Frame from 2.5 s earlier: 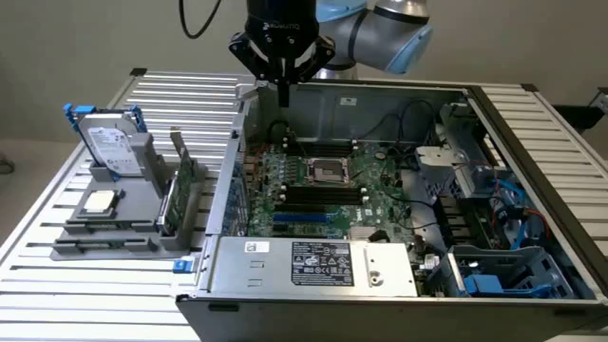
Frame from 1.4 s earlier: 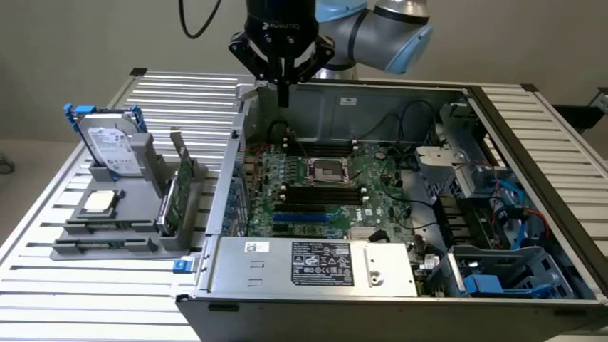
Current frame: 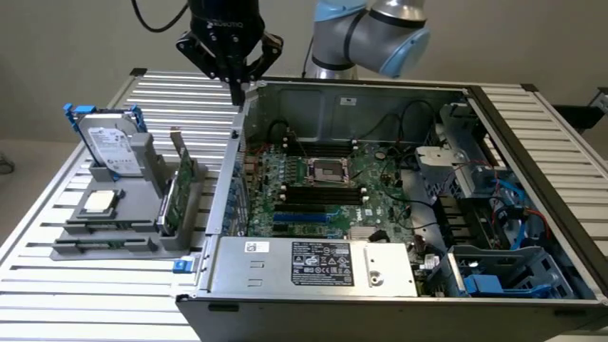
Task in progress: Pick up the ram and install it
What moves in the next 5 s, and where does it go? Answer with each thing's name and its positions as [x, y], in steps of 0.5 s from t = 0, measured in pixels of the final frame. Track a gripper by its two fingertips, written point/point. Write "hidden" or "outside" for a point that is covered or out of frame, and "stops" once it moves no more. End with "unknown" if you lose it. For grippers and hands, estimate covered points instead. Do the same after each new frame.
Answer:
gripper: [239, 101]/[239, 101] [223, 102]/[223, 102] [208, 103]/[208, 103] [192, 104]/[192, 104] [177, 105]/[176, 105] [161, 107]/[161, 107] [146, 108]/[146, 108] [130, 108]/[130, 108] [119, 110]/[119, 110] [109, 112]/[108, 112] [103, 115]/[103, 115]

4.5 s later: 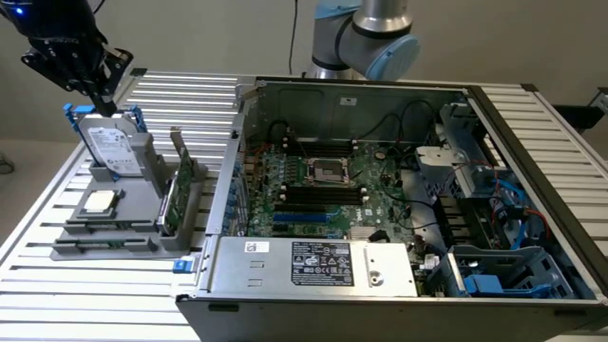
gripper: [109, 112]/[108, 112] [103, 115]/[103, 115] [101, 116]/[101, 116] [97, 120]/[97, 120] [93, 126]/[92, 126] [90, 129]/[90, 129] [86, 132]/[86, 132] [81, 140]/[80, 140] [77, 149]/[76, 149] [75, 156]/[74, 156] [78, 161]/[77, 161]

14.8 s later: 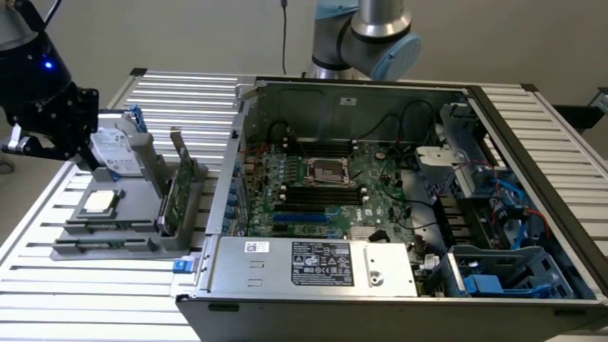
gripper: [89, 167]/[89, 168] [86, 167]/[85, 167] [85, 167]/[85, 168] [85, 168]/[85, 168] [85, 168]/[85, 168] [84, 166]/[82, 170] [81, 163]/[75, 177] [80, 168]/[73, 186] [78, 180]/[70, 198] [74, 196]/[66, 215] [73, 207]/[64, 227]

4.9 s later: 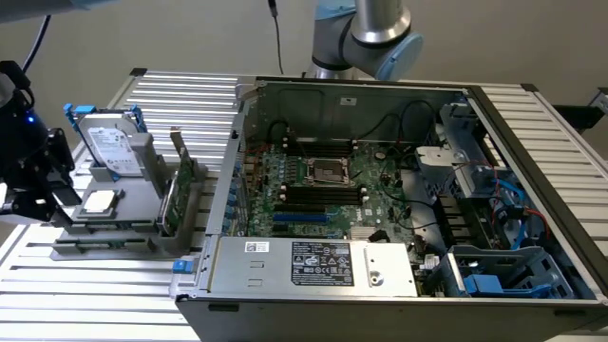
gripper: [72, 206]/[64, 225] [76, 212]/[68, 232] [84, 217]/[77, 237] [92, 221]/[85, 241] [96, 225]/[90, 244] [99, 228]/[93, 247] [102, 230]/[96, 249] [105, 230]/[100, 249] stops

